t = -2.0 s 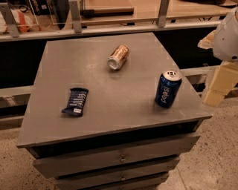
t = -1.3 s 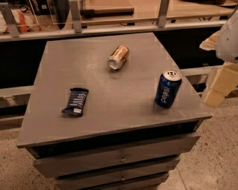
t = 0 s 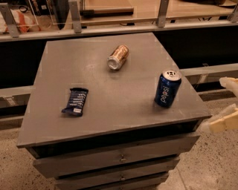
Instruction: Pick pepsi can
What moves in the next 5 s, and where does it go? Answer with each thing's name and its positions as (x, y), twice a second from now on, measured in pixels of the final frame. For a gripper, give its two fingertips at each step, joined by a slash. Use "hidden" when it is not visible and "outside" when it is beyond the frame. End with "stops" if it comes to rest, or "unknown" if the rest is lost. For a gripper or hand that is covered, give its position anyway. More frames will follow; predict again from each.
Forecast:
blue pepsi can: (168, 89) (168, 89) (168, 89) (168, 89) (168, 89) (168, 89) (168, 89) (168, 89) (167, 86) (166, 80) (163, 73)
robot gripper with yellow fingers: (201, 128)/(221, 81) (204, 134)/(223, 87) (200, 135)/(220, 87) (195, 134)/(217, 88) (189, 128)/(212, 86) (180, 122)/(204, 82) (169, 114)/(192, 77) (161, 109)/(184, 73) (156, 99)/(174, 72) (153, 89)/(166, 70) (152, 81)/(163, 63)

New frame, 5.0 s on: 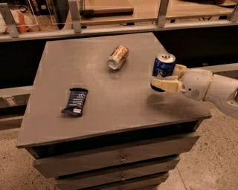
blue pepsi can: (163, 73) (159, 60) (155, 53) (156, 52) (155, 50) (156, 47) (158, 46) (156, 47) (154, 51) (152, 52) (151, 48)
robot gripper with yellow fingers: (152, 81)/(163, 63) (147, 70)/(160, 52) (144, 63)/(157, 45) (145, 63)/(158, 44) (145, 62)/(156, 38) (146, 62)/(154, 33) (149, 63)/(154, 32) (148, 63)/(151, 33) (149, 65)/(148, 35) (149, 64)/(143, 36) (149, 60)/(139, 36)

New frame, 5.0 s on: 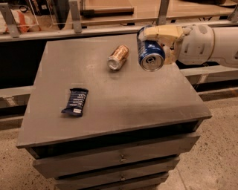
blue pepsi can: (151, 48) (149, 47) (147, 45) (148, 45) (152, 50) (153, 50) (154, 50) (161, 61) (164, 67) (161, 74) (155, 81)
robot gripper with yellow fingers: (149, 60)/(139, 36) (149, 56)/(138, 36) (148, 52)/(136, 36) (147, 48)/(137, 41) (148, 49)/(141, 47) (148, 49)/(141, 48) (149, 49)/(141, 49) (156, 56)/(148, 62) (159, 59)/(151, 71) (159, 65)/(148, 79) (157, 69)/(144, 87)

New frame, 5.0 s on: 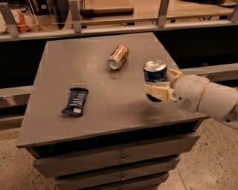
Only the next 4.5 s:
blue pepsi can: (155, 81) (155, 79) (155, 78) (155, 79) (156, 79) (156, 77) (156, 76) stops
robot gripper with yellow fingers: (157, 69)/(144, 87) (158, 68)/(143, 84) (158, 68)/(143, 83) (159, 69)/(144, 82) (160, 69)/(144, 82) (160, 68)/(144, 80) (160, 66)/(144, 79) (162, 65)/(145, 81) (169, 64)/(145, 86) (175, 62)/(146, 92)

